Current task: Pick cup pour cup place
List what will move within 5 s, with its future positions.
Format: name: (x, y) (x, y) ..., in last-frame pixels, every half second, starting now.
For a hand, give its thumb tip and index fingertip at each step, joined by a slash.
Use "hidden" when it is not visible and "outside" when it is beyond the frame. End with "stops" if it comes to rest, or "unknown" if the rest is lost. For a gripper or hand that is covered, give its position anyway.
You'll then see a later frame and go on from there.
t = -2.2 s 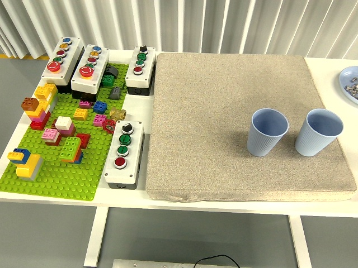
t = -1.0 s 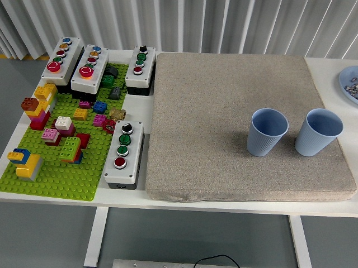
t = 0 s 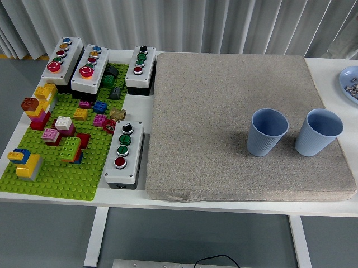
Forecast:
black and white robot hand: outside outside outside outside outside (345, 144)/(357, 131) (340, 142)/(356, 127) (336, 145)/(357, 120) (330, 148)/(352, 123) (325, 145)/(347, 123) (322, 143)/(344, 123)
human hand on the left: outside outside outside outside (183, 9)/(178, 16) (197, 28)/(188, 36) (199, 42)/(187, 51) (207, 39)/(195, 47) (208, 45)/(194, 54) (206, 48)/(193, 57) (205, 49)/(193, 57)
human hand on the right: outside outside (332, 20)/(336, 22) (294, 11)/(300, 12) (294, 14)/(299, 16) (306, 45)/(307, 50) (294, 40)/(298, 37) (289, 39)/(286, 36) (289, 42)/(283, 38) (287, 43)/(281, 38) (285, 43)/(280, 38)

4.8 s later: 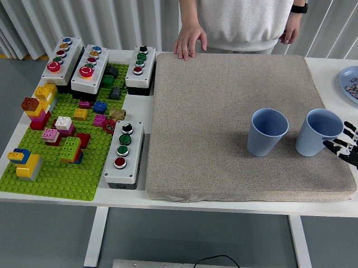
light blue ribbed cup: (318, 132) (318, 132) (318, 132) (318, 132) (318, 132) (318, 132) (318, 132) (318, 132) (318, 130) (319, 126) (318, 116)
black and white robot hand: (324, 142)/(345, 123) (319, 145)/(341, 122) (315, 143)/(338, 119) (312, 144)/(335, 120) (309, 142)/(332, 119) (305, 141)/(328, 118) (302, 139)/(325, 118) (302, 137)/(323, 118) (302, 135)/(322, 116) (302, 132)/(323, 111) (300, 124)/(321, 101)
human hand on the left: (205, 49)/(193, 57) (204, 50)/(193, 57) (204, 50)/(193, 57) (203, 50)/(193, 57) (203, 51)/(193, 57) (203, 51)/(193, 57) (203, 51)/(193, 57) (203, 51)/(193, 57) (203, 51)/(193, 57) (203, 51)/(193, 57) (189, 35)/(181, 42)

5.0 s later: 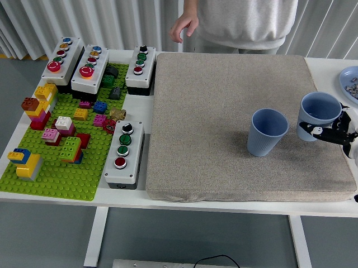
light blue ribbed cup: (318, 116) (323, 110) (323, 105) (318, 103) (314, 103) (313, 103) (310, 102) (310, 102) (309, 102) (309, 100) (307, 101)
black and white robot hand: (300, 124)/(321, 101) (305, 120)/(327, 95) (304, 117)/(326, 90) (300, 118)/(321, 89) (298, 119)/(317, 88) (297, 119)/(315, 87) (295, 118)/(312, 86) (296, 119)/(312, 85) (295, 119)/(310, 84) (295, 118)/(310, 82) (292, 118)/(307, 83)
human hand on the left: (189, 35)/(181, 42) (202, 4)/(198, 9) outside outside outside outside outside outside outside outside outside
human hand on the right: outside (303, 29)/(308, 27) outside outside outside outside outside (242, 60)/(263, 77) (247, 78)/(269, 94) (274, 22)/(276, 25) outside

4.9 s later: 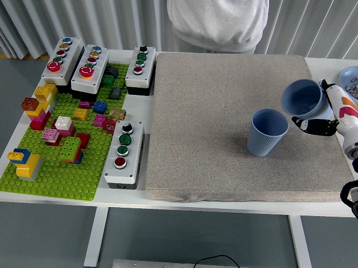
light blue ribbed cup: (307, 101) (305, 101) (305, 101) (305, 102) (305, 102) (306, 103) (306, 103) (303, 105) (300, 104) (299, 102) (304, 98)
black and white robot hand: (293, 118)/(307, 83) (291, 119)/(305, 83) (292, 119)/(305, 82) (292, 120)/(304, 82) (293, 120)/(304, 82) (294, 121)/(303, 83) (295, 122)/(303, 83) (292, 123)/(300, 84) (289, 123)/(297, 84) (288, 121)/(296, 82) (293, 117)/(300, 79)

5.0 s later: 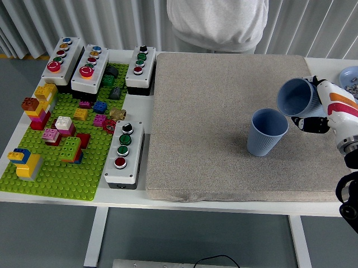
light blue ribbed cup: (267, 132) (267, 132) (267, 132) (267, 132) (267, 132) (267, 132) (267, 132) (266, 128) (265, 122) stops
white table: (196, 133) (196, 133) (196, 133) (196, 133) (196, 133) (196, 133) (196, 133) (196, 129) (196, 124) stops

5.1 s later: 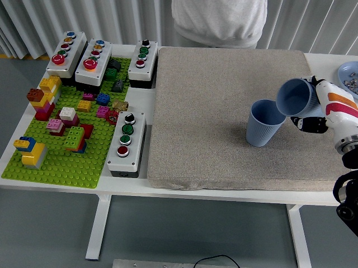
light blue ribbed cup: (303, 99) (302, 98) (298, 97) (295, 98) (293, 97) (295, 94) (294, 94) (292, 96) (292, 96) (294, 93) (295, 92)
black and white robot hand: (291, 118)/(299, 79) (290, 117)/(298, 78) (287, 116)/(294, 76) (284, 117)/(291, 77) (282, 117)/(289, 76) (285, 115)/(290, 73) (285, 114)/(289, 72) (284, 117)/(286, 75) (284, 116)/(287, 74) (286, 114)/(288, 72) (287, 113)/(290, 70)

